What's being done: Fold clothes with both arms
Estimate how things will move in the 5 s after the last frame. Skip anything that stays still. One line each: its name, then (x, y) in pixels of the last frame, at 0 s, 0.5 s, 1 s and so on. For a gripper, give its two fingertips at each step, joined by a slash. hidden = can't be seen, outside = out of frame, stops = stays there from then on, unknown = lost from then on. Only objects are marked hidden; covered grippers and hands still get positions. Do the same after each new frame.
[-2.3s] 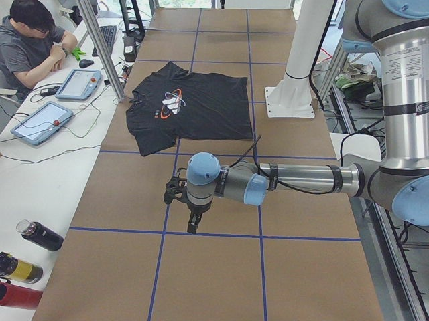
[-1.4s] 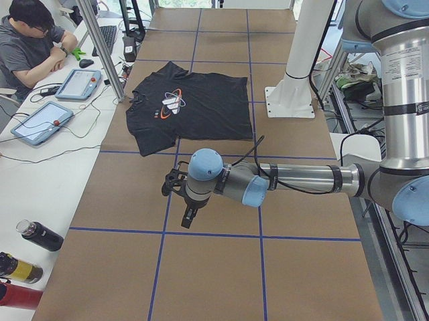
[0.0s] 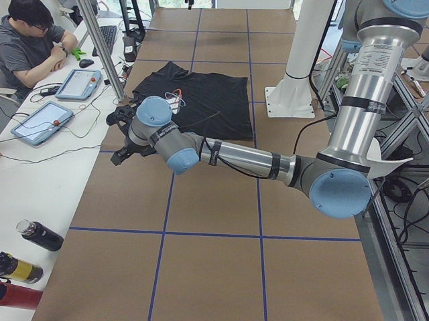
robot's left gripper: (119, 159)/(138, 146) (133, 147)/(150, 134) (135, 146)/(152, 134) (136, 147)/(153, 134) (136, 148)/(153, 135) stops
robot's right gripper: (187, 12)/(184, 6) (176, 32)/(175, 26) (170, 52)/(171, 46) (168, 64)/(169, 58) (170, 65)/(170, 60) (170, 65)/(171, 62) (170, 64)/(170, 64) (167, 62)/(167, 62) (162, 68)/(162, 68) (160, 78)/(160, 78) (161, 84)/(161, 84)

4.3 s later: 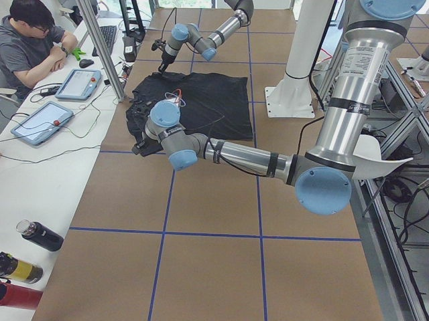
robot's left gripper: (139, 150)/(155, 137) (139, 150)/(156, 137) (139, 150)/(155, 138) (133, 146)/(147, 132) (136, 140)/(146, 126) (138, 148)/(143, 133) (137, 155)/(141, 142) (137, 155)/(140, 145) (137, 155)/(141, 146) (139, 156)/(142, 149) (140, 157)/(142, 150)
robot's right gripper: (160, 75)/(160, 75) (160, 82)/(160, 81) (162, 86)/(162, 85) (160, 78)/(164, 71) (170, 54)/(173, 47) (179, 32)/(180, 26) (188, 23)/(187, 18) stops

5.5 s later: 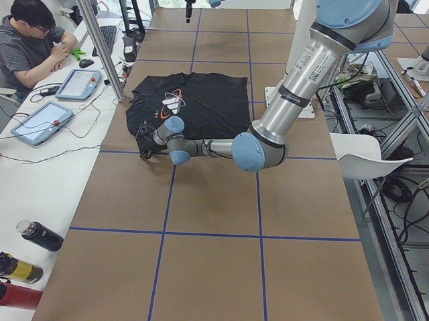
robot's left gripper: (141, 157)/(144, 151) (142, 155)/(144, 152) (144, 148)/(145, 148) (144, 135)/(144, 135) (146, 116)/(146, 116) (155, 110)/(155, 109) (156, 110)/(156, 110) (158, 106)/(162, 95) (182, 101)/(189, 88) (207, 106)/(212, 92) (230, 119)/(232, 105)
robot's right gripper: (188, 24)/(187, 19) (188, 24)/(187, 19) (187, 24)/(187, 19) (187, 24)/(186, 19) (187, 24)/(186, 19) (187, 24)/(186, 19) (186, 24)/(185, 19) (185, 24)/(185, 19) (194, 27)/(195, 23) (216, 37)/(217, 33) (233, 50)/(234, 45)

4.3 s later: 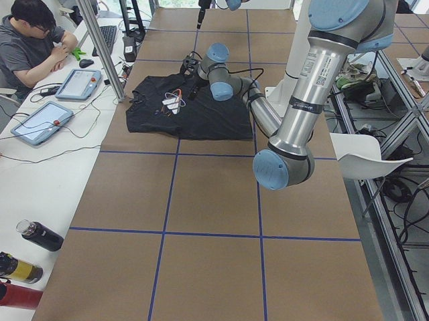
robot's left gripper: (195, 99)/(202, 85) (221, 114)/(224, 100) (235, 124)/(238, 110) (247, 129)/(248, 115) (250, 136)/(251, 123) (250, 138)/(251, 127) (250, 139)/(251, 129) (250, 138)/(250, 133) (250, 135)/(250, 135) stops
robot's right gripper: (204, 32)/(205, 28) (227, 44)/(229, 40) (237, 54)/(238, 49) (236, 58)/(237, 52) (236, 58)/(236, 52) (236, 58)/(236, 52) (236, 58)/(236, 52) (236, 59)/(236, 53) (234, 64)/(235, 59) (240, 74)/(241, 68) (245, 81)/(246, 74)

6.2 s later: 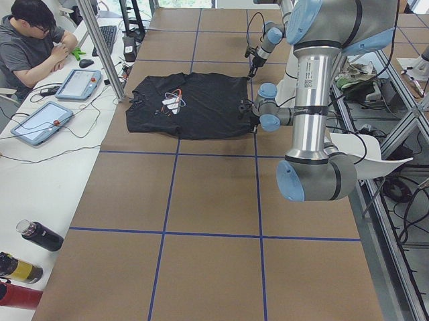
black printed T-shirt: (190, 106) (190, 104) (191, 101) (199, 101) (208, 102) (208, 103) (201, 104) (196, 104) (194, 103) (192, 102) (190, 103)
robot's left gripper: (250, 132)/(250, 132) (250, 127)/(250, 127) (252, 112)/(252, 111) (261, 97)/(261, 97) (270, 85)/(270, 84) (231, 89)/(231, 89) (197, 91)/(197, 90) (180, 97)/(180, 97) (168, 107)/(168, 107) (161, 115)/(161, 115) (155, 118)/(156, 116)
robot's right gripper: (247, 80)/(247, 80) (243, 76)/(243, 76) (236, 61)/(236, 61) (257, 51)/(257, 51) (260, 42)/(260, 42) (228, 46)/(228, 46) (206, 45)/(206, 45) (190, 51)/(190, 51) (175, 59)/(176, 58) (168, 62)/(169, 62) (163, 65)/(165, 63)

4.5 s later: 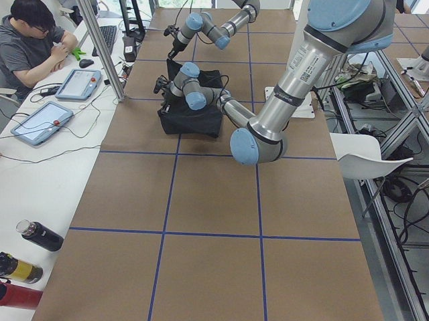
black printed T-shirt: (192, 102) (190, 104) (188, 104) (188, 104) (188, 104) (188, 105) (185, 107) (179, 109) (170, 112) (164, 114) (163, 116)
robot's left gripper: (160, 116)/(160, 116) (154, 118)/(156, 114) (162, 120)/(169, 108) (184, 131)/(191, 118) (205, 137)/(210, 123) (210, 138)/(212, 129) (210, 134)/(210, 133) (179, 136)/(180, 136) (137, 137)/(137, 137) (122, 132)/(125, 129) (131, 135)/(141, 124)
robot's right gripper: (168, 62)/(168, 62) (163, 65)/(165, 63) (164, 62)/(169, 55) (175, 60)/(179, 53) (177, 61)/(180, 54) (177, 61)/(180, 54) (179, 64)/(182, 57) (181, 67)/(184, 60) (183, 68)/(186, 61) (185, 70)/(188, 63) (177, 77)/(181, 70)

